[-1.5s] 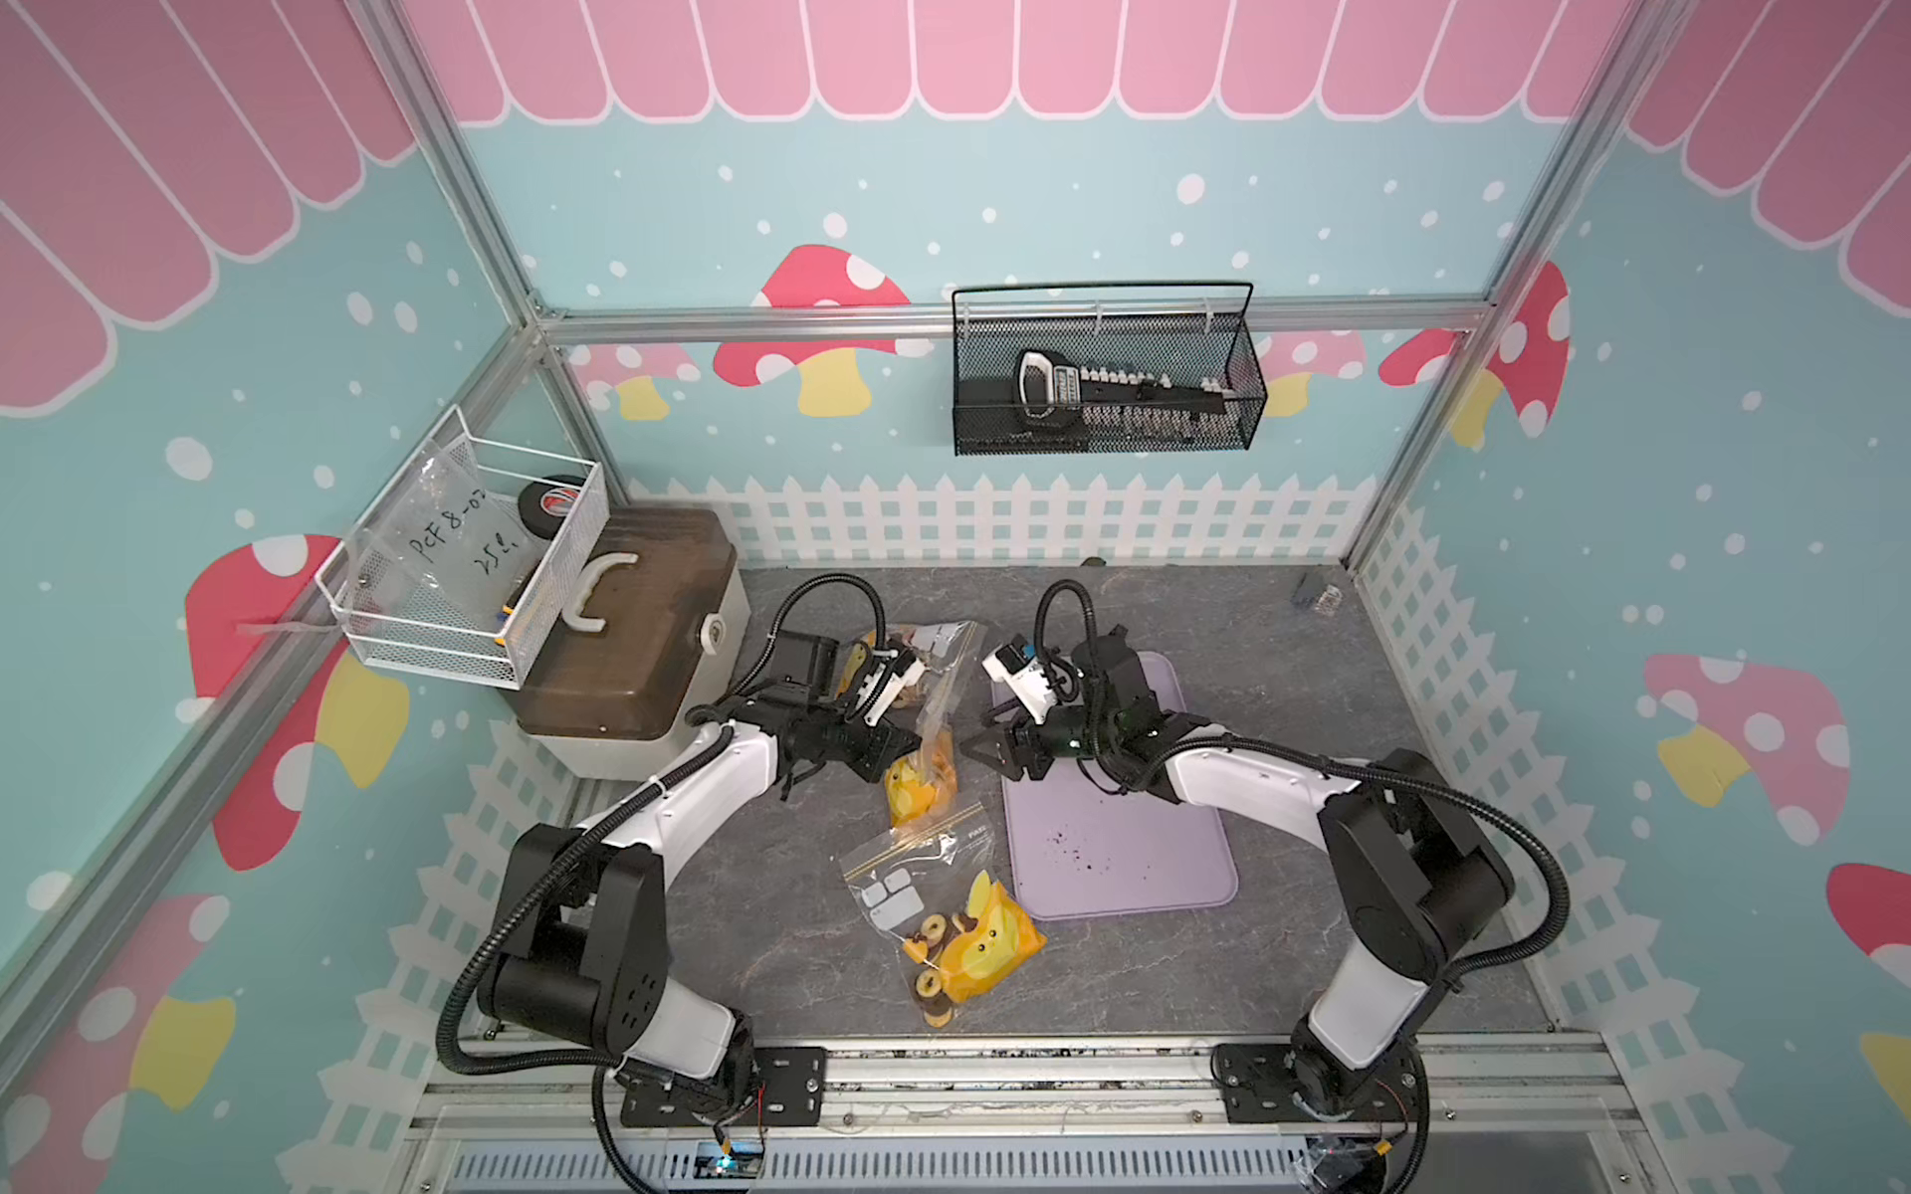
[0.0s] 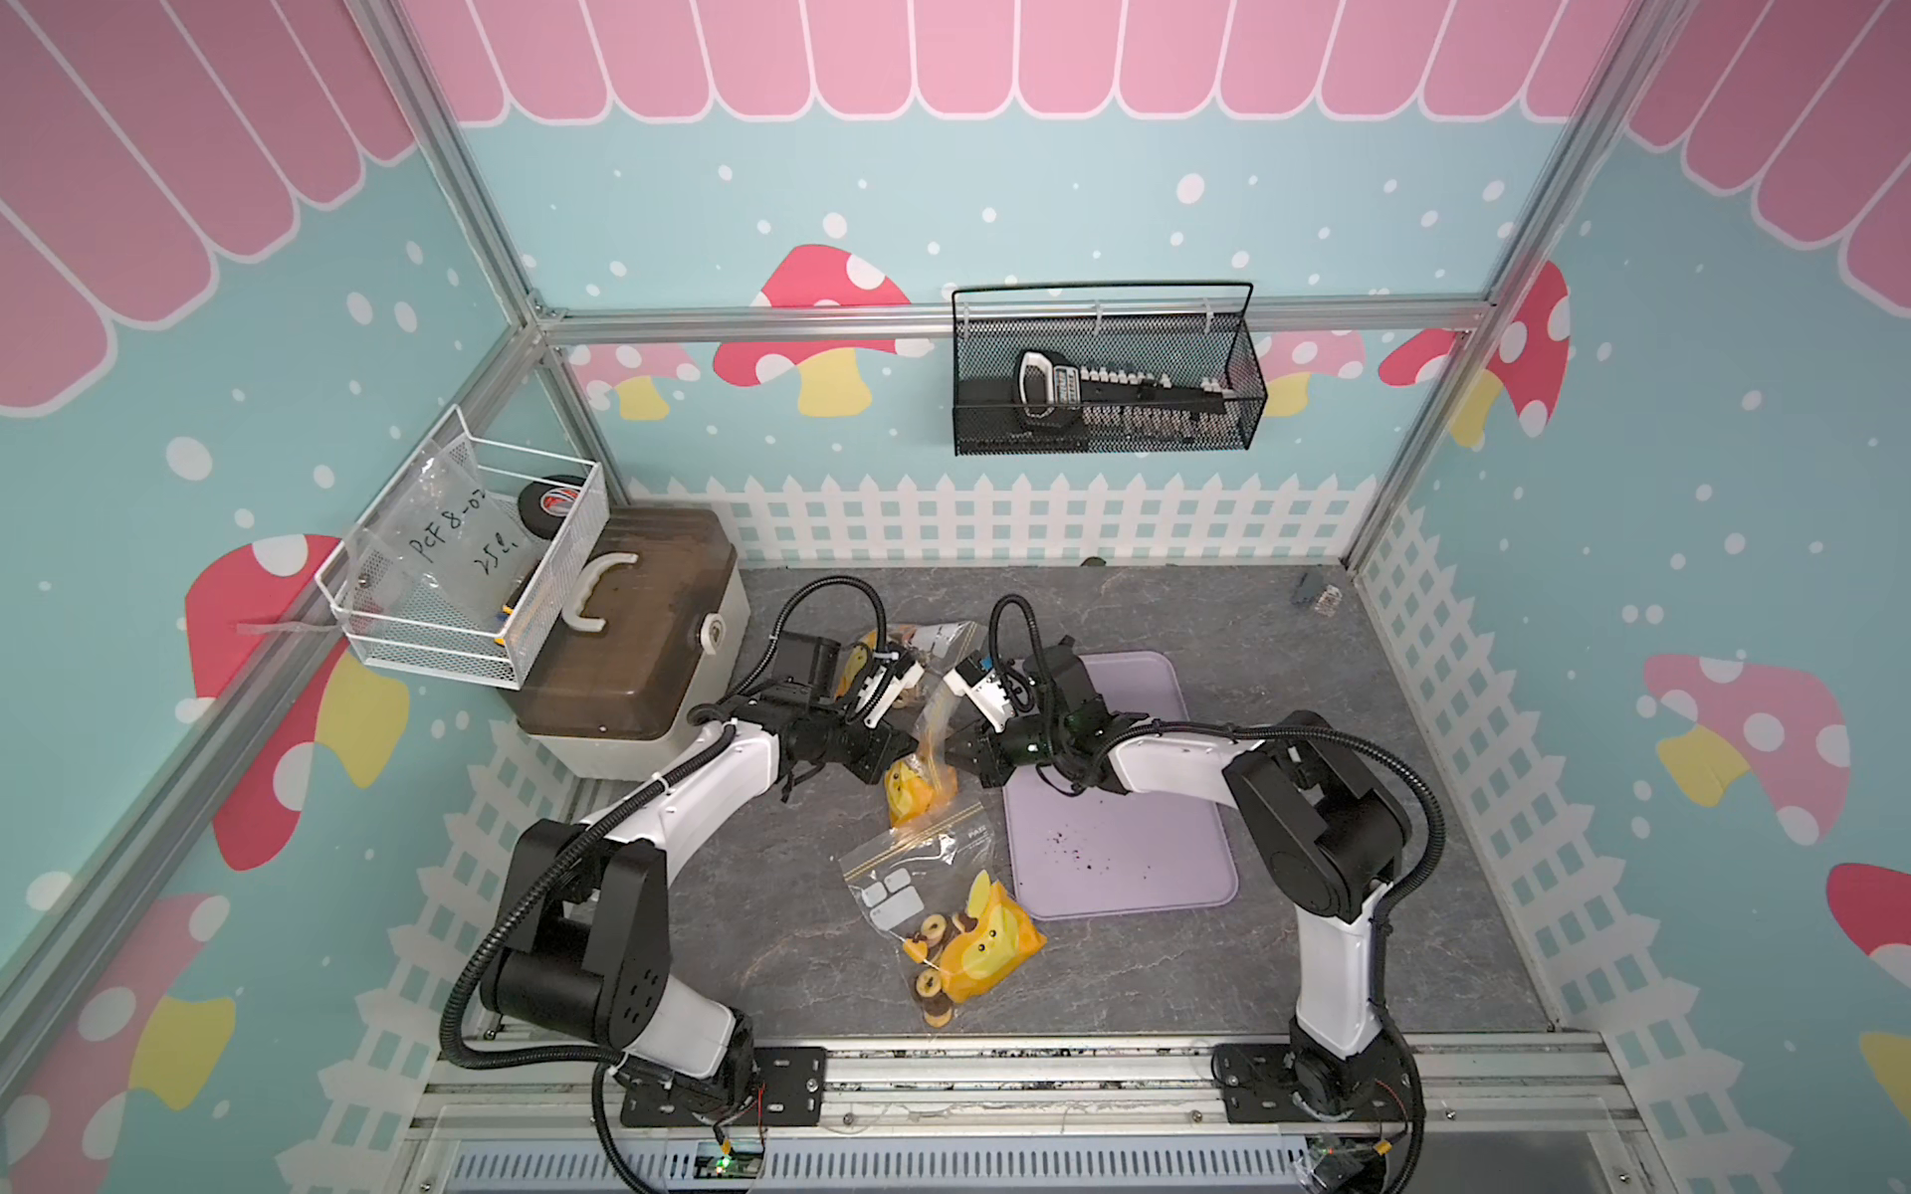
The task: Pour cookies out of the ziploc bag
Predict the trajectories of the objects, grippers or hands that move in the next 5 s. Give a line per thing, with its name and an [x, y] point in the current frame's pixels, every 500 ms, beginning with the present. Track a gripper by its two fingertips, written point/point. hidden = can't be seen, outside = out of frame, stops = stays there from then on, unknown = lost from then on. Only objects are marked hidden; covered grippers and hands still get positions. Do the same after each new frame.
robot's right gripper: [935, 753]/[936, 752] [959, 748]/[961, 747] [980, 742]/[982, 741] [1012, 718]/[1042, 709] [996, 737]/[1030, 728] [979, 744]/[1015, 735] [995, 749]/[1035, 741] [1005, 729]/[1056, 707] [968, 779]/[996, 757] [959, 768]/[981, 748] [956, 768]/[966, 760]

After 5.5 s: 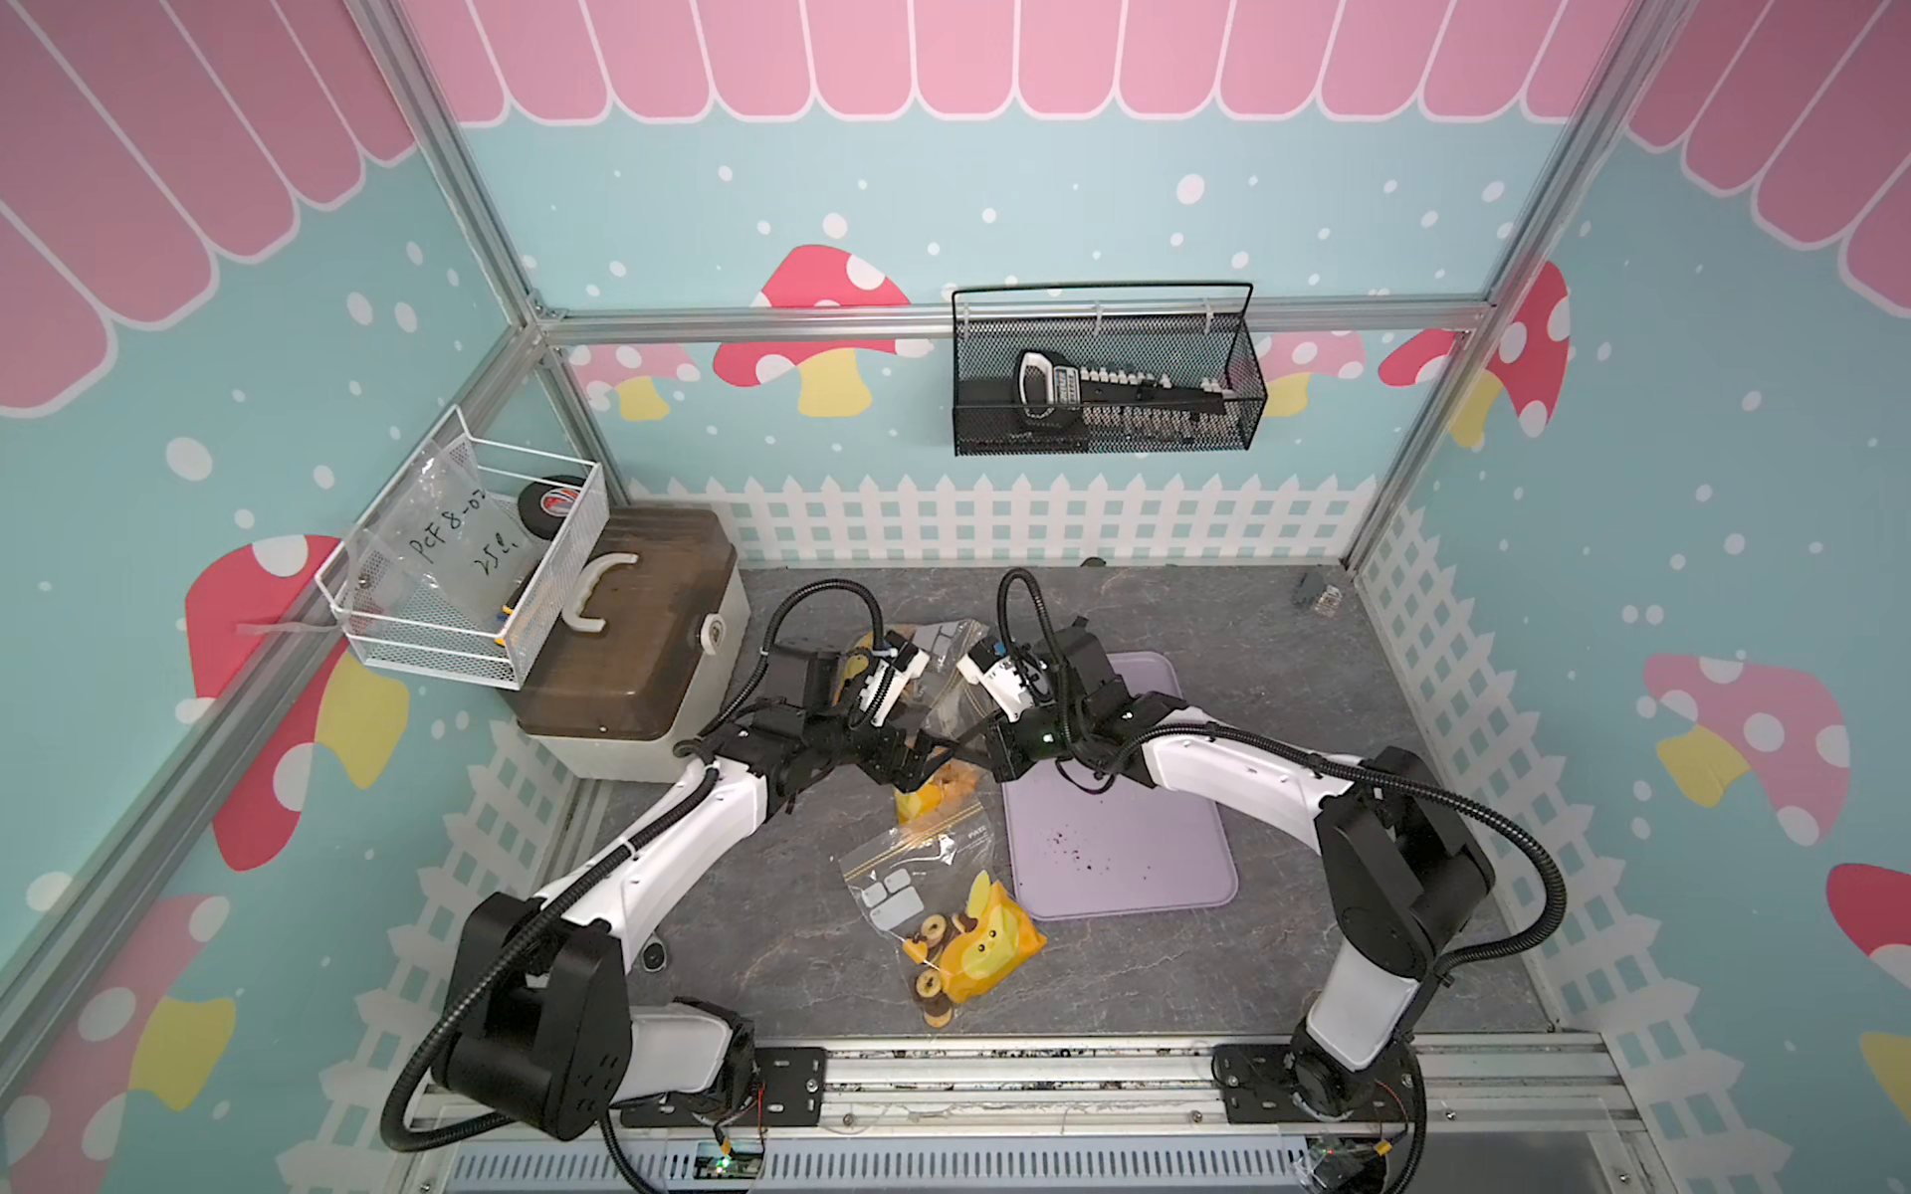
ziploc bag with yellow print: [941, 758] [952, 734] [990, 711] [1029, 688] [1033, 690] [1048, 690] [1051, 687] [994, 675] [1006, 690] [1009, 702] [1009, 714]
batch of orange cookies: [935, 791] [947, 764] [985, 734] [1023, 704] [1024, 707] [1042, 707] [1042, 704] [961, 696] [973, 713] [982, 724] [989, 733]
robot's left gripper: [907, 710]/[956, 748] [858, 677]/[923, 705] [840, 705]/[912, 712] [915, 727]/[981, 742] [949, 712]/[1013, 735] [1007, 703]/[1016, 708] [1013, 700]/[1014, 700] [953, 662]/[954, 662] [968, 692]/[968, 692] [1002, 706]/[1003, 706] [1033, 708]/[1034, 708]
robot's right gripper: [952, 750]/[954, 749] [957, 704]/[958, 704] [980, 676]/[982, 677] [1025, 630]/[1027, 630] [1033, 628]/[1035, 629] [1038, 629]/[1039, 630] [1043, 632]/[1045, 633] [1026, 640]/[1028, 641] [1025, 712]/[1026, 713] [1068, 685]/[1082, 694] [1089, 690]/[1131, 714]

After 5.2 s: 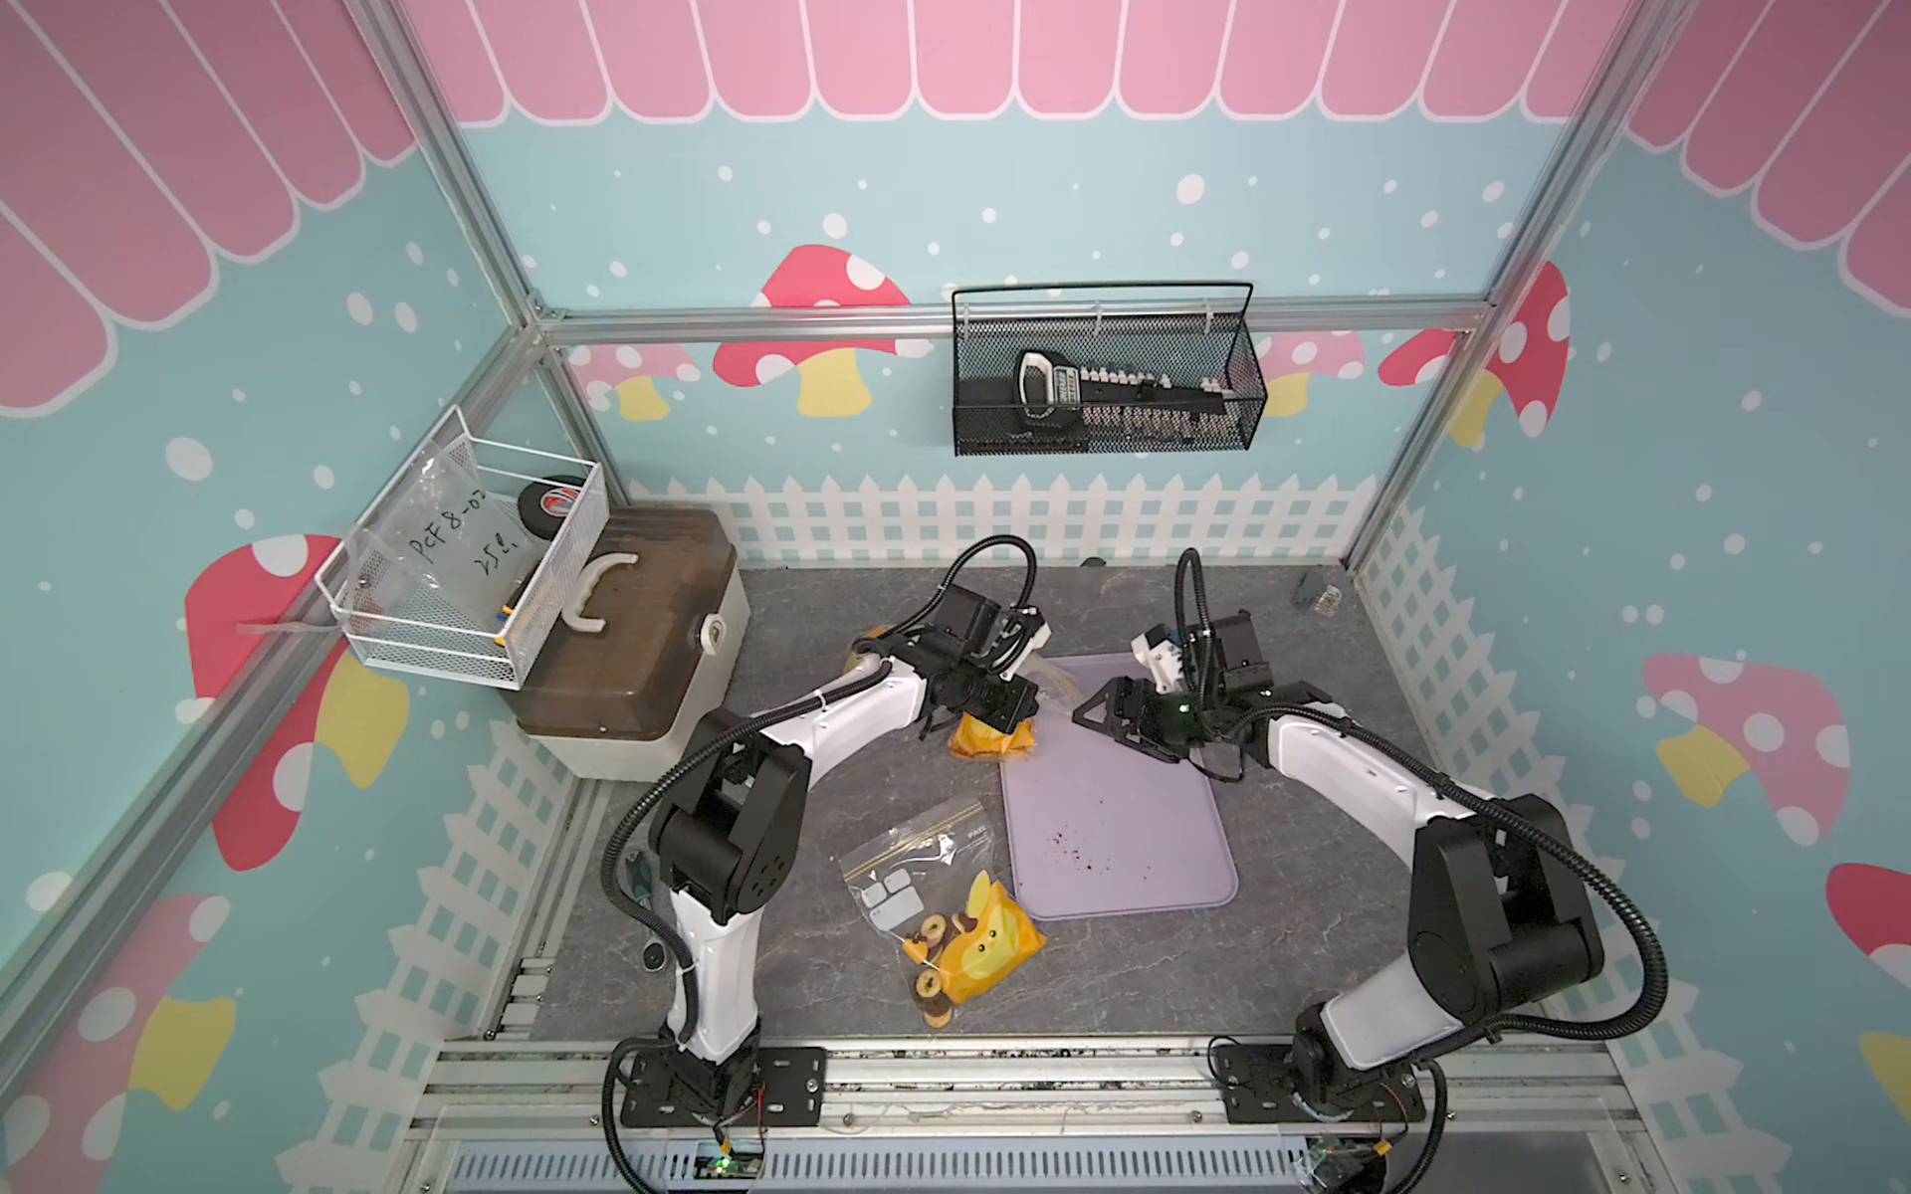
robot's left gripper: [1036, 709]/[1036, 709] [1037, 708]/[1037, 708] [1038, 708]/[1038, 709] [1038, 709]/[1038, 709] [1048, 716]/[1049, 716] [1054, 705]/[1072, 715] [1015, 684]/[1051, 699] [962, 690]/[1005, 702] [943, 706]/[988, 716] stops
robot's right gripper: [1075, 716]/[1114, 735] [1023, 746]/[1051, 757] [1017, 734]/[1035, 742] [1021, 737]/[1023, 738] [1024, 739]/[1026, 740] [1034, 742]/[1036, 743] [1033, 720]/[1035, 721] [1034, 721]/[1066, 736] [1016, 766]/[1051, 778] [1016, 785]/[1029, 790] [1015, 759]/[1017, 760]

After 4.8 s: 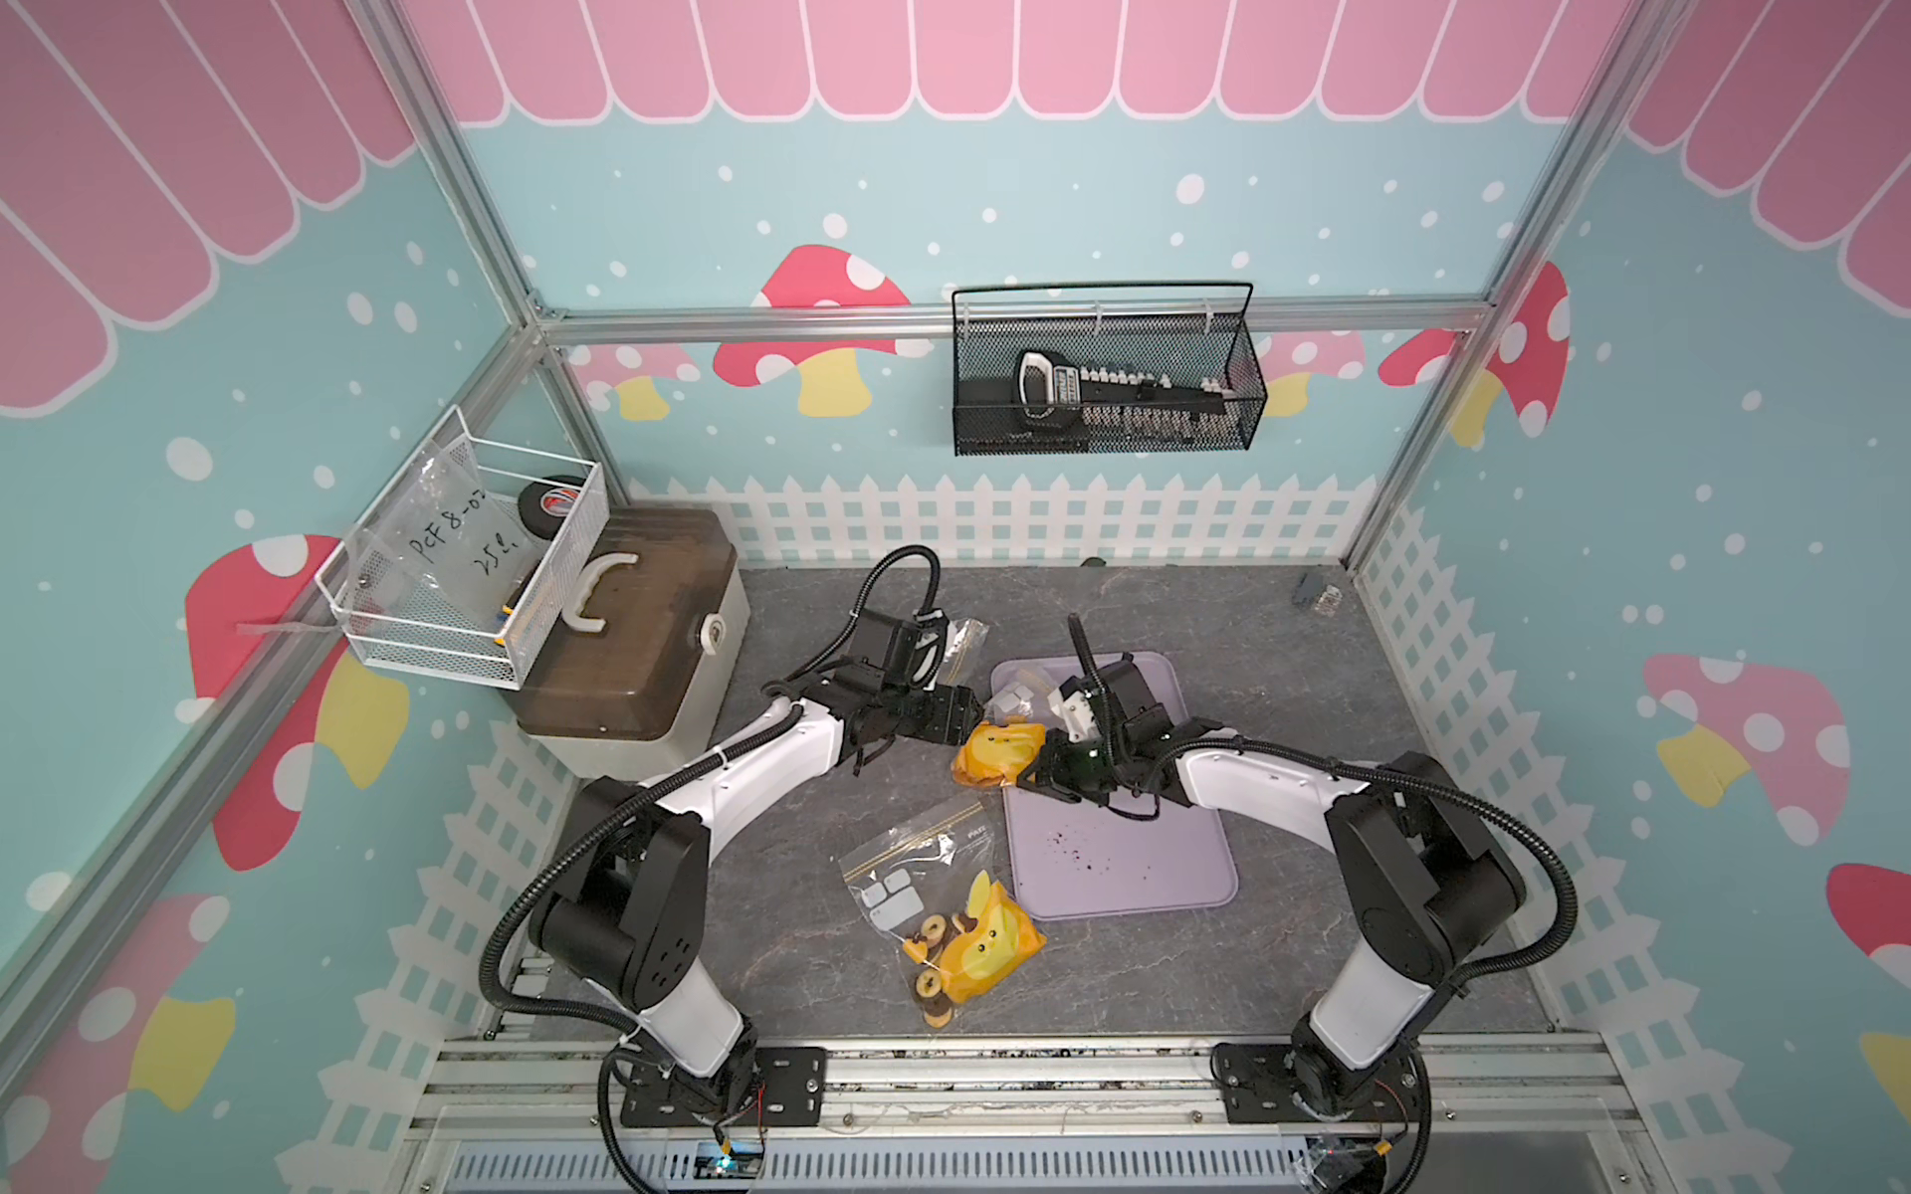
ziploc bag with yellow print: [1009, 734] [1018, 734] [1050, 734] [1068, 728] [1081, 733] [1093, 743] [1093, 742] [1091, 735] [1082, 719] [1076, 695] [1080, 691]
batch of orange cookies: [1000, 755] [1006, 752] [1044, 747] [1062, 731] [1074, 730] [1083, 740] [1081, 738] [1080, 730] [1072, 718] [1061, 701] [1072, 715]
robot's left gripper: [936, 705]/[981, 714] [960, 685]/[1005, 692] [977, 681]/[1022, 688] [986, 735]/[1034, 753] [996, 711]/[1055, 742] [1016, 678]/[1065, 714] [1031, 670]/[1068, 707] [1065, 698]/[1066, 698] [1069, 673]/[1069, 673] [1053, 655]/[1053, 656] [1061, 654]/[1062, 655]
robot's right gripper: [1018, 781]/[1020, 782] [1026, 749]/[1028, 750] [1073, 718]/[1075, 720] [1075, 703]/[1076, 705] [1068, 680]/[1070, 681] [1064, 688]/[1065, 690] [1060, 681]/[1061, 683] [1069, 679]/[1070, 681] [1085, 670]/[1086, 671] [1108, 674]/[1150, 699] [1115, 736]/[1151, 752]

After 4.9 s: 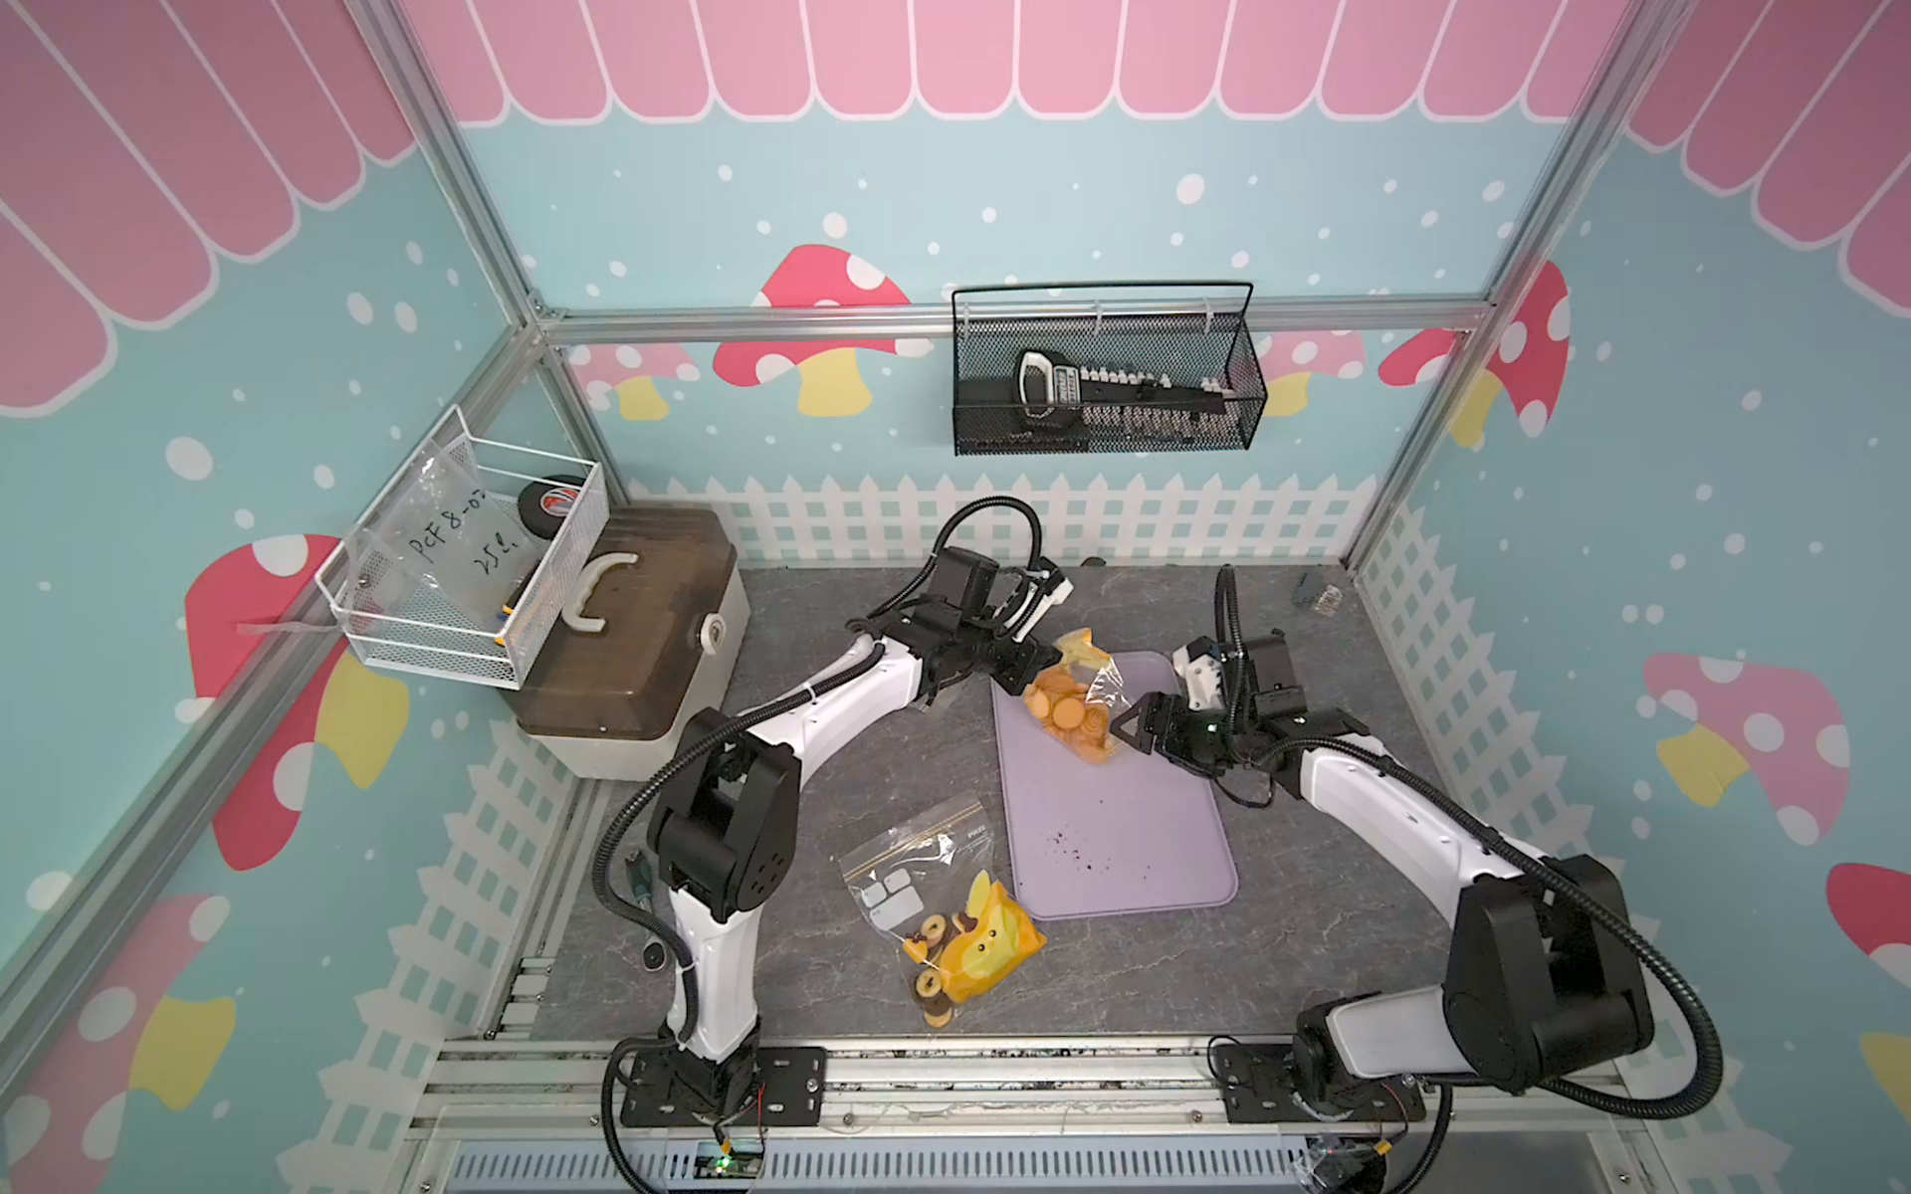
ziploc bag with yellow print: [1078, 693] [1090, 687] [1090, 666] [1087, 648] [1092, 633] [957, 640] [839, 756] [767, 812] stops
robot's left gripper: [1058, 656]/[1059, 656] [1065, 649]/[1065, 649] [1066, 623]/[1067, 624] [1072, 615]/[1073, 615] [1080, 606]/[1081, 607] [930, 600]/[930, 600] [806, 725]/[809, 725] [754, 712]/[833, 724] [760, 604]/[843, 599] [847, 635]/[917, 636] [922, 642]/[983, 660]
robot's right gripper: [1113, 726]/[1153, 745] [1116, 738]/[1142, 749] [1108, 721]/[1129, 732] [1103, 714]/[1123, 725] [1117, 708]/[1153, 728] [1127, 699]/[1172, 720] [1121, 682]/[1167, 701] [1119, 688]/[1166, 707] [1110, 666]/[1160, 684] [1039, 640]/[1081, 652] [1049, 636]/[1097, 652]

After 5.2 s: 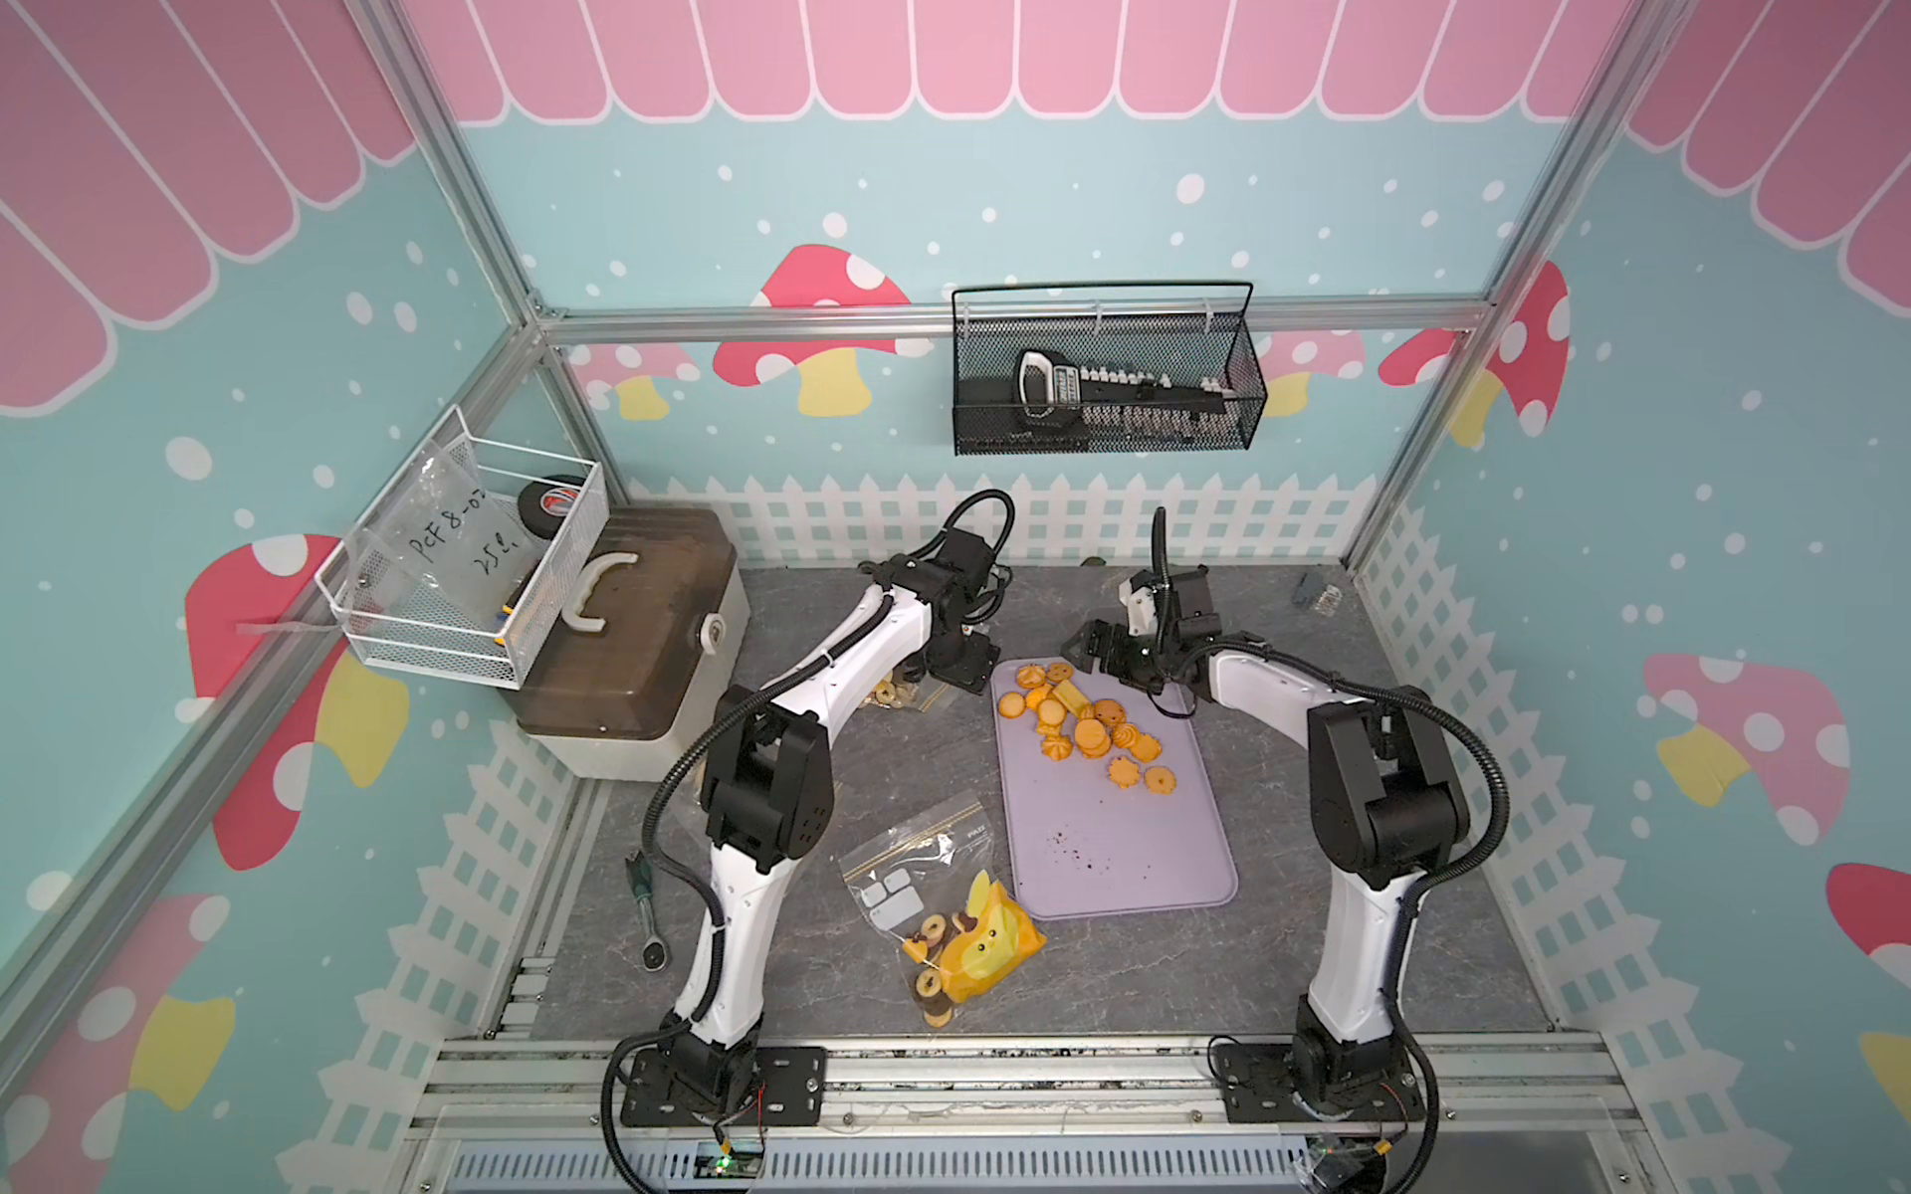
robot's left gripper: [922, 660]/[977, 681] [913, 666]/[965, 688] [921, 668]/[967, 686] [922, 679]/[965, 697] [928, 670]/[957, 681] [926, 668]/[945, 674] [903, 658]/[943, 667] [843, 671]/[912, 673] [854, 639]/[916, 632] [874, 647]/[928, 647] [884, 634]/[933, 660]
robot's right gripper: [1063, 650]/[1111, 667] [1073, 633]/[1120, 650] [1080, 639]/[1126, 656] [1082, 640]/[1127, 657] [1083, 637]/[1120, 652] [1041, 652]/[1064, 662] [994, 648]/[1017, 659] [952, 668]/[974, 679] [950, 667]/[954, 670] [973, 654]/[975, 655] [984, 642]/[985, 643]

